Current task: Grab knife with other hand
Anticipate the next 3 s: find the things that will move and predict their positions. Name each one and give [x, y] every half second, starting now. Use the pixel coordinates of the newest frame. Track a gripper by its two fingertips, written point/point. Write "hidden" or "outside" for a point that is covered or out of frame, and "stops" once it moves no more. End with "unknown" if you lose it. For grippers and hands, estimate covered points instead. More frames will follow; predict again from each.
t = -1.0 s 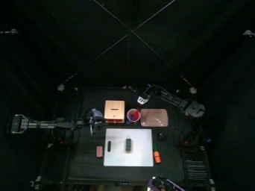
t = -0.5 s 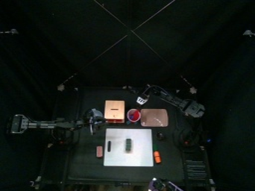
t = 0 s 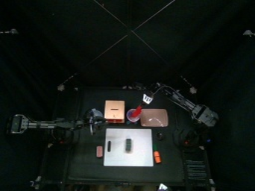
red knife with black handle: [138, 109] [143, 108] [145, 115] [138, 127] [133, 130] [133, 132] [133, 132]
robot's left gripper: [106, 119]/[107, 125] [106, 118]/[107, 124] [107, 117]/[108, 126] [113, 123]/[113, 132] [118, 127]/[118, 136] [121, 128]/[120, 137] [121, 128]/[121, 137]
robot's right gripper: [141, 106]/[141, 106] [148, 107]/[148, 106] [151, 117]/[151, 117] [145, 129]/[145, 128] [140, 133]/[140, 132] [139, 135]/[139, 134] [139, 135]/[139, 134]

